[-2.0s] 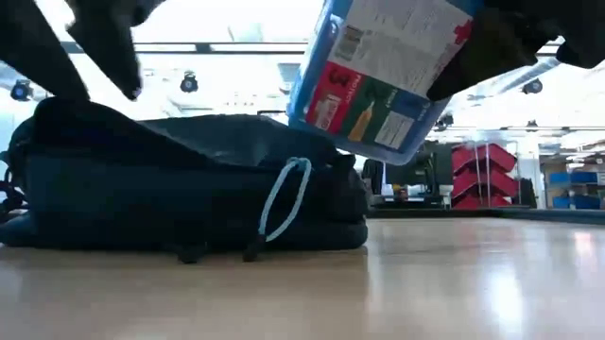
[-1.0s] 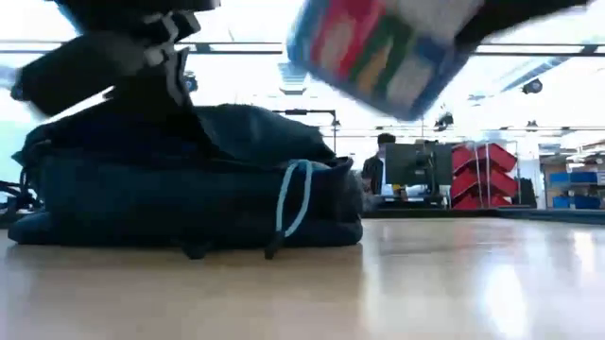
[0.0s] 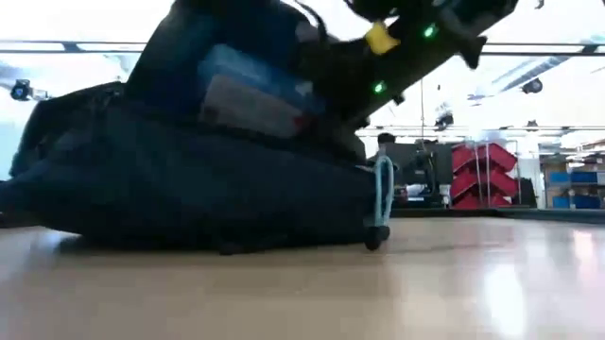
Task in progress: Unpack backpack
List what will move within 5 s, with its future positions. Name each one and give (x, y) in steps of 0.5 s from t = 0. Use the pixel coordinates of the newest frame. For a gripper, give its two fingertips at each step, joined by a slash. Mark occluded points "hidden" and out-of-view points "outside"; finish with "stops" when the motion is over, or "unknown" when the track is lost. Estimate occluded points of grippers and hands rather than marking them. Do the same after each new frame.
dark blue backpack: (194, 153) (198, 153) (186, 154) (174, 152) (162, 150) (162, 149) (175, 147) (184, 149) (188, 155) (191, 152) (193, 148)
blue first aid kit: (263, 111) (267, 131) (265, 133) (258, 128) (251, 123) (251, 121) (270, 123) (284, 126) (294, 129) (296, 125) (298, 120)
left gripper: (200, 2)/(206, 0) (199, 3)/(205, 1) (181, 11)/(186, 7) (167, 8)/(173, 5) (153, 5)/(159, 2) (219, 9)/(225, 6) (266, 43)/(272, 40) (300, 71)/(306, 68) (319, 92)/(325, 89) (323, 88)/(329, 85) (325, 80)/(331, 77)
right gripper: (295, 130)/(279, 71) (282, 129)/(276, 107) (385, 106)/(367, 86) (367, 130)/(354, 116) (350, 153)/(342, 145) (356, 138)/(352, 135) (372, 139)/(368, 135) (381, 139)/(377, 135) stops

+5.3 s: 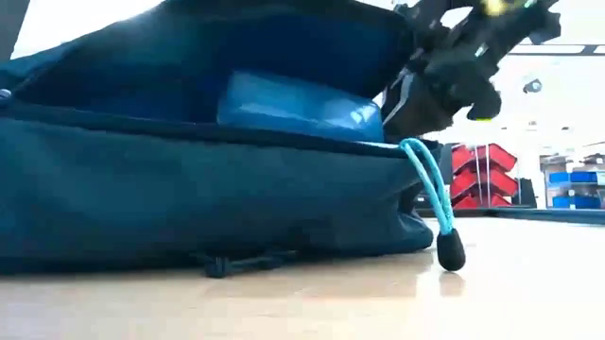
dark blue backpack: (194, 146) (194, 146) (194, 146) (194, 147) (194, 151) (188, 153) (178, 153) (169, 157) (208, 171) (269, 181) (257, 182)
blue first aid kit: (299, 117) (308, 120) (312, 120) (305, 123) (299, 127) hidden hidden hidden hidden hidden hidden
left gripper: (326, 76)/(332, 73) (322, 76)/(328, 73) (317, 76)/(322, 73) (314, 77)/(320, 74) (309, 82)/(315, 79) (302, 94)/(308, 91) (295, 109)/(300, 106) (288, 123)/(294, 120) (261, 129)/(269, 126) (237, 129)/(248, 126) (318, 123)/(328, 118)
right gripper: (380, 142)/(375, 138) (384, 153)/(378, 149) (386, 156)/(380, 151) (377, 160)/(371, 155) (370, 153)/(366, 150) (360, 123)/(357, 120) (343, 85)/(340, 81) (337, 68)/(334, 63) (359, 103)/(355, 97) (366, 111)/(360, 105) (373, 115)/(367, 110)

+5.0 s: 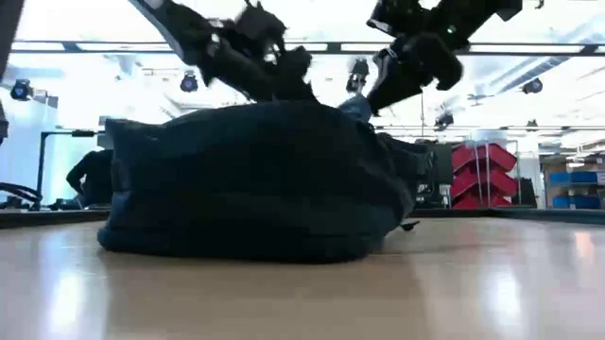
dark blue backpack: (257, 182) (259, 182) (256, 179) (265, 180) (281, 183) (262, 181) (261, 181) (267, 182) (273, 182) (269, 181) (266, 180)
left gripper: (320, 121)/(329, 115) (316, 138)/(323, 136) (323, 151)/(329, 149) (321, 157)/(326, 155) (313, 149)/(319, 147) (319, 137)/(324, 136) (312, 134)/(318, 132) (309, 136)/(315, 134) (307, 137)/(313, 135) (307, 133)/(313, 131) (307, 129)/(313, 127)
right gripper: (370, 112)/(364, 107) (410, 147)/(404, 144) (417, 158)/(411, 155) (416, 156)/(411, 153) (420, 154)/(415, 150) (403, 152)/(397, 148) (395, 162)/(389, 158) (402, 157)/(396, 152) (409, 151)/(403, 146) (407, 149)/(400, 143) (405, 147)/(397, 140)

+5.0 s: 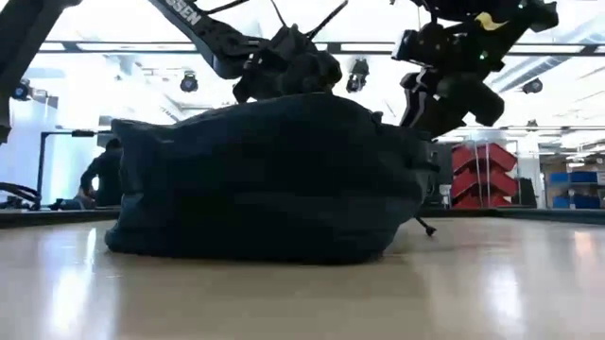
dark blue backpack: (266, 180) (266, 180) (264, 181) (264, 182) (277, 182) (298, 183) (306, 183) (289, 179) (174, 179) (101, 179) (61, 186)
left gripper: (307, 128)/(313, 127) (307, 129)/(313, 127) (304, 130)/(310, 128) (310, 146)/(316, 144) (315, 156)/(321, 154) (313, 157)/(319, 155) (317, 144)/(323, 142) (321, 106)/(327, 104) (256, 63)/(261, 59) (214, 19)/(219, 14) (197, 4)/(202, 0)
right gripper: (405, 146)/(397, 140) (403, 148)/(396, 142) (401, 157)/(395, 152) (402, 157)/(396, 153) (411, 158)/(405, 153) (427, 155)/(422, 150) (426, 145)/(416, 139) (401, 142)/(384, 134) (334, 164)/(327, 149) (235, 143)/(231, 135) (147, 206)/(142, 198)

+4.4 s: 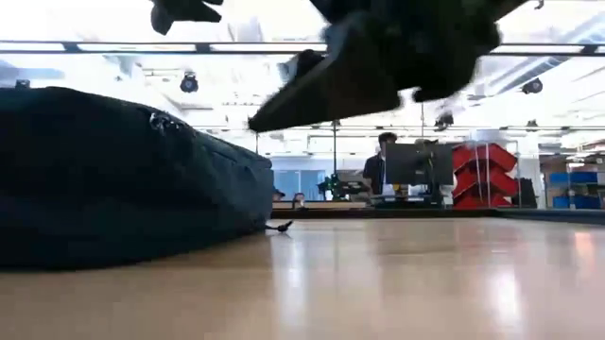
dark blue backpack: (109, 178) (69, 185) (64, 186) stops
left gripper: (217, 22)/(222, 17) (200, 7)/(206, 3) (184, 14)/(188, 9) (196, 61)/(199, 53) (160, 51)/(162, 42) (150, 80)/(153, 73) (153, 111)/(156, 105) (155, 138)/(159, 132) (155, 144)/(159, 138) stops
right gripper: (252, 130)/(249, 122) (164, 193)/(160, 186) (223, 195)/(219, 189) (351, 99)/(348, 91) (462, 55)/(459, 47) (482, 70)/(480, 62) (481, 81)/(479, 74) (479, 91)/(477, 83) stops

